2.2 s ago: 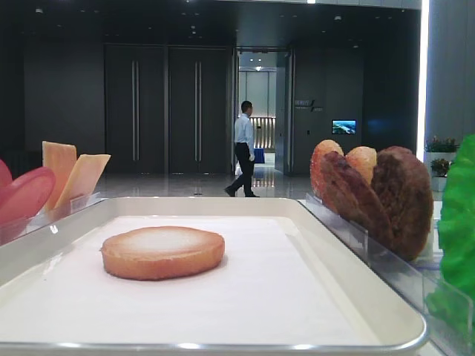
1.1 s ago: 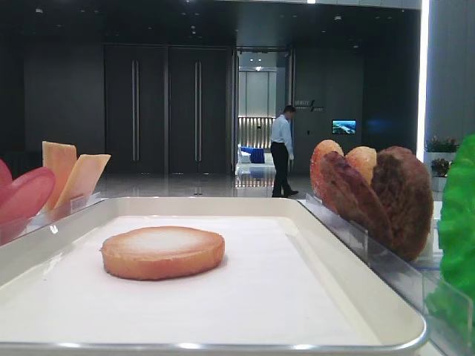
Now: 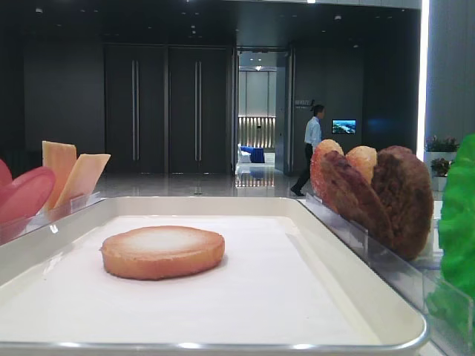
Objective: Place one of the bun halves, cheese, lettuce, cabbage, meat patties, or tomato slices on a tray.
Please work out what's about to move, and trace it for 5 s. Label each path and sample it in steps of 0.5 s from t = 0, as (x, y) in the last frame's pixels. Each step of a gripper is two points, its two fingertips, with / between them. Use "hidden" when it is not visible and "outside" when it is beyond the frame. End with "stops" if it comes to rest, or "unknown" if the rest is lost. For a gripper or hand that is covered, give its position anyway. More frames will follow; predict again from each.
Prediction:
green lettuce leaf: (469, 221) (469, 221) (469, 221) (469, 221) (469, 221) (469, 221) (469, 218) (470, 198) (453, 138) (423, 52) (433, 78)
robot's right gripper: outside outside outside outside outside (459, 139)/outside (459, 156)/outside outside outside outside (412, 10)/(415, 11)

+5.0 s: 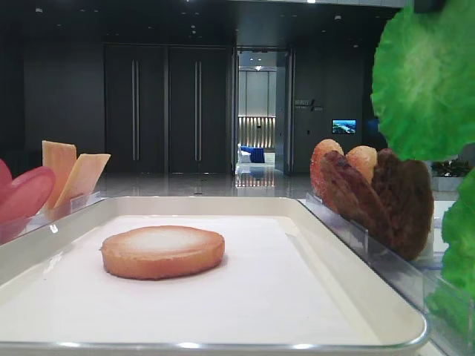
green lettuce leaf: (433, 78) (269, 26) (178, 22) (142, 68) (127, 129) (123, 165) (125, 191) (135, 237) stops
robot's right gripper: (412, 10)/(415, 11) outside outside (122, 18)/(125, 21) (114, 78)/(117, 81) (114, 122)/(117, 123) (114, 140)/(116, 142) (100, 136)/(167, 176) (163, 31)/(232, 77) (257, 9)/(325, 40) (426, 58)/outside

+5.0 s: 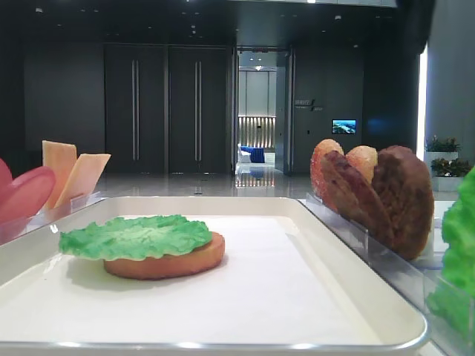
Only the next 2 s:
robot's right gripper: (407, 55)/(473, 61) outside outside stops

